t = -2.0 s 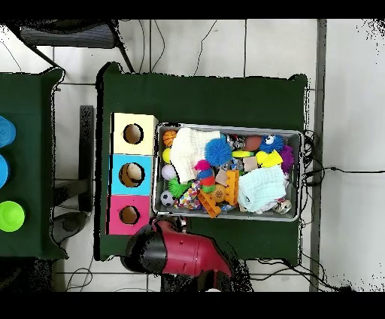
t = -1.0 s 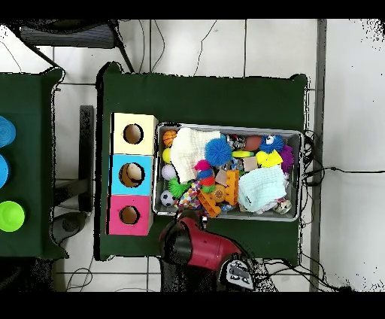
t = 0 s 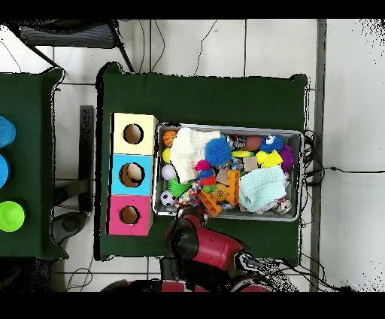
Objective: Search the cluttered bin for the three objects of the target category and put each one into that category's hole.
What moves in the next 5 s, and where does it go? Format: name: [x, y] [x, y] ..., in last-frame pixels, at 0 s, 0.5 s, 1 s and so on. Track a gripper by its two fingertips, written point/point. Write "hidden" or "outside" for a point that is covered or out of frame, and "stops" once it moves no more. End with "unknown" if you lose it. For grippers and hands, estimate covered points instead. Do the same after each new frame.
multicolored polka-dot cloth: [189, 196] [189, 196] [189, 196] [189, 196] [189, 196] [191, 197] [192, 197] [191, 195] [189, 194] [189, 191] [186, 188]
gripper: [190, 207]/[201, 208] [183, 207]/[194, 209] [174, 212]/[185, 214] [175, 211]/[187, 212] [182, 206]/[193, 208] [190, 202]/[201, 204] [190, 199]/[201, 202] [187, 190]/[197, 194] [185, 192]/[185, 192] [181, 193]/[181, 193] [173, 190]/[173, 190]

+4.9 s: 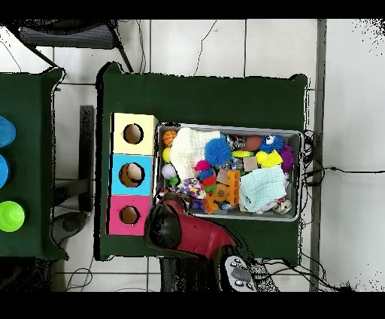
multicolored polka-dot cloth: [187, 189] [183, 184] [177, 179] [174, 169] [167, 160] [156, 156] [149, 157] [148, 152] [142, 141] [139, 133] [142, 129]
green spiky ball: [173, 181] [176, 184] [180, 187] stops
gripper: [174, 192]/[174, 192] [171, 187]/[171, 187] [164, 183]/[164, 183] [158, 175]/[158, 175] [155, 162]/[155, 162] [141, 158]/[141, 158] [136, 159]/[136, 159] [136, 152]/[136, 152] [129, 140]/[129, 140] [127, 131]/[127, 131] [131, 129]/[131, 129]

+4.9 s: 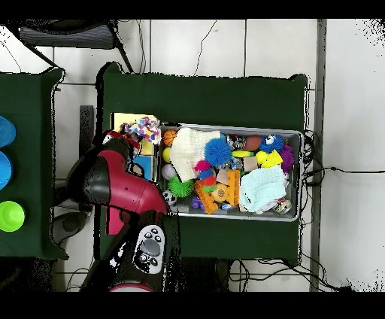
multicolored polka-dot cloth: [142, 130] [140, 124] [139, 122] [138, 123] [139, 122] [142, 122] [146, 122] [147, 126] stops
gripper: [131, 129]/[131, 129] [127, 126]/[137, 131] [125, 126]/[137, 131] [123, 131]/[135, 136] [125, 128]/[137, 133] [127, 127]/[140, 133] [131, 126]/[143, 131] [131, 135]/[144, 140] [128, 137]/[141, 142] [130, 134]/[141, 139] [138, 134]/[138, 134]

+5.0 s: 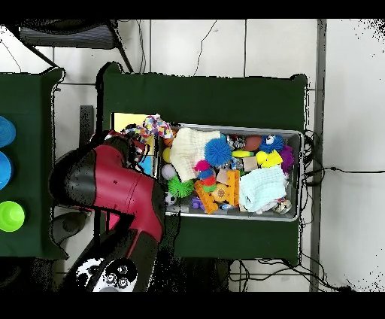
multicolored polka-dot cloth: [148, 129] [148, 128] [148, 128] [148, 128] [148, 128] [149, 128] [147, 129] [142, 130] [140, 130] stops
gripper: [138, 133]/[138, 133] [140, 134]/[140, 134] [141, 133]/[141, 133] [144, 135]/[144, 135] [147, 135]/[147, 135] [145, 130]/[145, 130] [141, 127]/[141, 127] [135, 131]/[135, 131] [134, 137]/[134, 137] [136, 137]/[136, 137] [140, 137]/[140, 137]

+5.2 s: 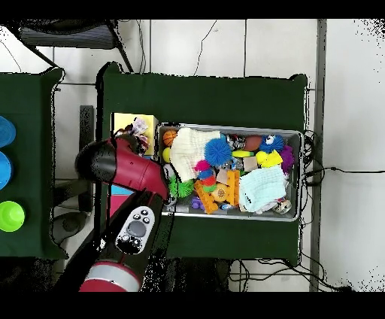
gripper: [140, 135]/[140, 135] [140, 132]/[140, 132] [134, 137]/[134, 137] [131, 136]/[131, 136] [130, 134]/[130, 134] [128, 133]/[128, 133] [125, 135]/[125, 135] [129, 133]/[129, 133] [136, 126]/[136, 126] [143, 125]/[143, 125] [149, 126]/[149, 126]

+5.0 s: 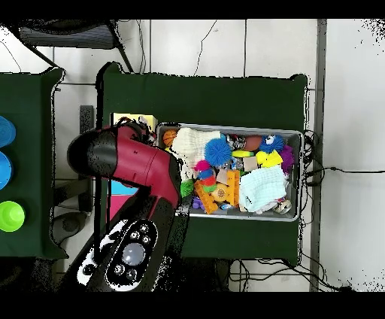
multicolored polka-dot cloth: [137, 129] [137, 129] [138, 129] [138, 130] [137, 130] [135, 131] [130, 127] [126, 121] [125, 121] [125, 122] [126, 125]
gripper: [148, 126]/[148, 126] [150, 127]/[150, 127] [152, 132]/[152, 132] [154, 133]/[154, 133] [152, 135]/[152, 135] [148, 136]/[148, 136] [139, 131]/[139, 131] [133, 120]/[133, 120] [132, 120]/[132, 120] [132, 122]/[132, 122] [133, 124]/[133, 124]

